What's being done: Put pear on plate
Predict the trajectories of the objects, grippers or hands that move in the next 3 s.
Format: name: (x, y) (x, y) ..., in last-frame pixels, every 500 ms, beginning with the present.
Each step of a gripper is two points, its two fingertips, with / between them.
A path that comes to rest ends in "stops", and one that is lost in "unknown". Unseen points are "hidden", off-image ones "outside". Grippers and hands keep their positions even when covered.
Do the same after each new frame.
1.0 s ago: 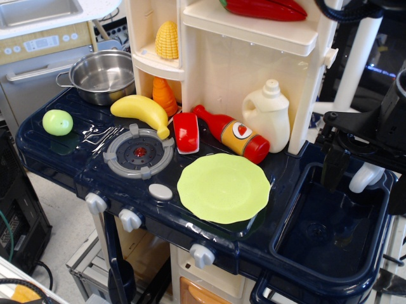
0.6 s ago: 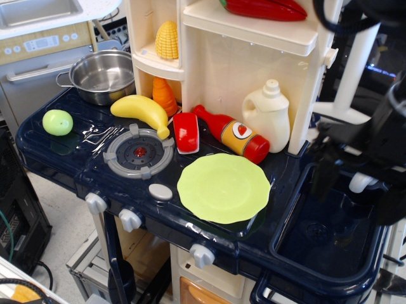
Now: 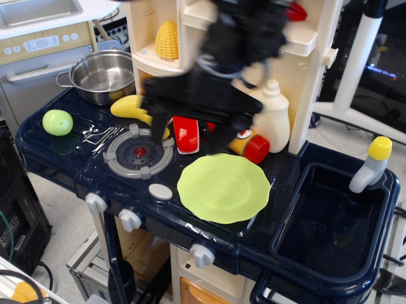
light green toy pear: (58, 122) (58, 122) (58, 122) (58, 122) (60, 120) (118, 117) (211, 142)
black robot gripper: (157, 143)/(214, 153) (83, 121)/(136, 130) (42, 109)/(85, 113) (37, 118)/(77, 123) (43, 121)/(78, 125) (98, 119)/(138, 124) (189, 144)/(231, 149)

